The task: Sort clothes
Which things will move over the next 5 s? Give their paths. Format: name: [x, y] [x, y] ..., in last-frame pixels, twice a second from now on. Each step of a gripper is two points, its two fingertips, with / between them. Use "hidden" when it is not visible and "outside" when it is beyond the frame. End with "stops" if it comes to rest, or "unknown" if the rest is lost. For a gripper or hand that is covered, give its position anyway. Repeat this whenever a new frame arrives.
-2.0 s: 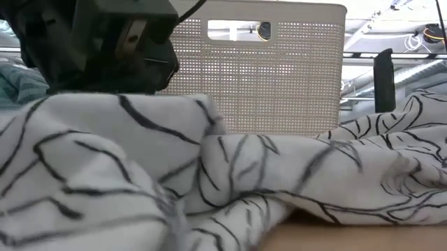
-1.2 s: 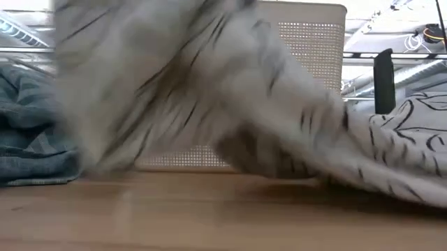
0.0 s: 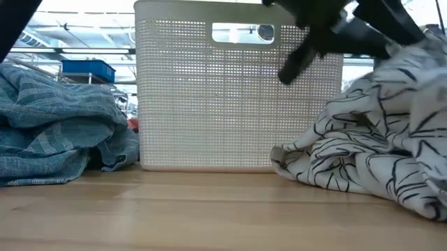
white cloth with black line pattern: [381, 136] [383, 136] [383, 137] [383, 140] [384, 142] [376, 144] [367, 146] [363, 94] hidden [248, 45] [246, 81]
robot's left gripper: [425, 50]/[434, 42] outside [439, 34]/outside [384, 49]/[436, 5] [263, 24]/[284, 6] outside outside [160, 8]/outside outside [255, 41]/[278, 21] [256, 43]/[277, 26]
robot's right gripper: outside outside [418, 21]/[427, 58] outside outside [444, 204]/outside outside outside outside outside [233, 21]/[234, 24]

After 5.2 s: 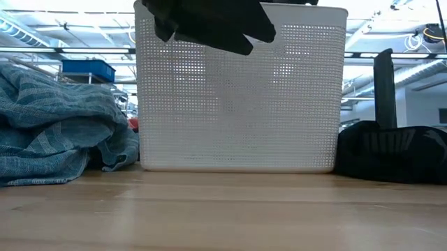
white cloth with black line pattern: [244, 105] [239, 146] stops
robot's left gripper: [256, 44]/[277, 30] [260, 47]/[282, 33] [264, 47]/[286, 32] [272, 45]/[296, 27] stops
robot's right gripper: [239, 35]/[241, 41] [246, 20]/[251, 39] [302, 26]/[313, 32] [327, 85]/[339, 85] [325, 125]/[338, 127] [326, 132]/[332, 134] [329, 122]/[329, 122] [331, 95]/[333, 97] [325, 122]/[336, 127] [333, 114]/[333, 114] [338, 13]/[338, 13]

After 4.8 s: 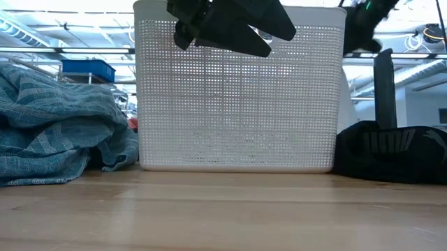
small white garment: [335, 108] [351, 28] [409, 24] [382, 6] [325, 9] [236, 21] hidden hidden hidden hidden hidden
robot's left gripper: [274, 46]/[297, 27] [274, 45]/[297, 27] outside outside outside outside outside outside outside outside [307, 2]/outside
robot's right gripper: [330, 60]/[330, 60] outside outside outside outside outside [224, 4]/[224, 5] outside/[240, 8] [288, 31]/[295, 39] [325, 85]/[333, 87] [324, 122]/[335, 122]

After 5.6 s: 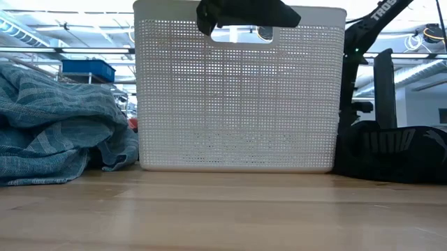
white baby pants with tag: hidden hidden [334, 101] [370, 6] hidden hidden hidden hidden hidden hidden [286, 2]
robot's left gripper: [303, 12]/outside [302, 14]/outside [302, 13]/outside [304, 9]/outside outside outside outside outside outside outside outside
robot's right gripper: [327, 138]/[339, 138] [333, 127]/[333, 127] [331, 46]/[331, 46] outside outside outside outside outside outside outside outside

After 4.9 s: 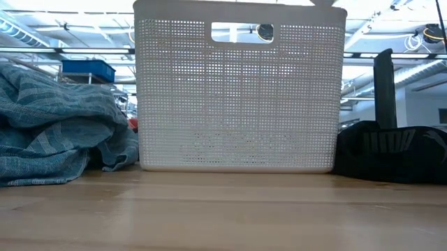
white baby pants with tag: [323, 1] [296, 66] [281, 110] [267, 119] [265, 120] [263, 122] [250, 123] [237, 125] [225, 123] [222, 107] [248, 68]
robot's left gripper: outside outside outside [240, 37]/outside [258, 28]/[261, 24] [151, 83]/[151, 82] [115, 94]/[116, 94] [120, 96]/[121, 94] [122, 94]/[124, 92] [128, 86]/[130, 84] outside
robot's right gripper: outside outside outside outside outside outside/[279, 37] [319, 102]/[325, 120] [343, 114]/[344, 133] [325, 149]/[328, 162] [309, 78]/[309, 78] outside

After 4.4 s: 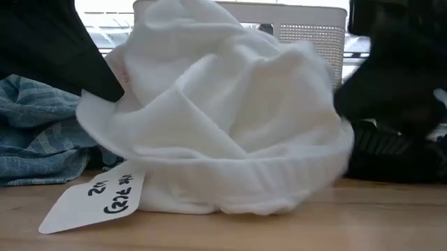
white baby pants with tag: [217, 115] [244, 73] [260, 45] [273, 44] [286, 42] [263, 74] [258, 94] [255, 134] [254, 164] [263, 166] [269, 165]
robot's left gripper: [123, 92]/[125, 90] outside outside outside outside outside outside [145, 33]/[146, 31] [132, 123]/[132, 123] [172, 111]/[174, 111] [192, 92]/[204, 84]
robot's right gripper: [316, 118]/[316, 119] outside outside outside outside outside outside [338, 77]/[338, 77] [340, 168]/[340, 168] [329, 185]/[329, 185] [327, 161]/[334, 170]

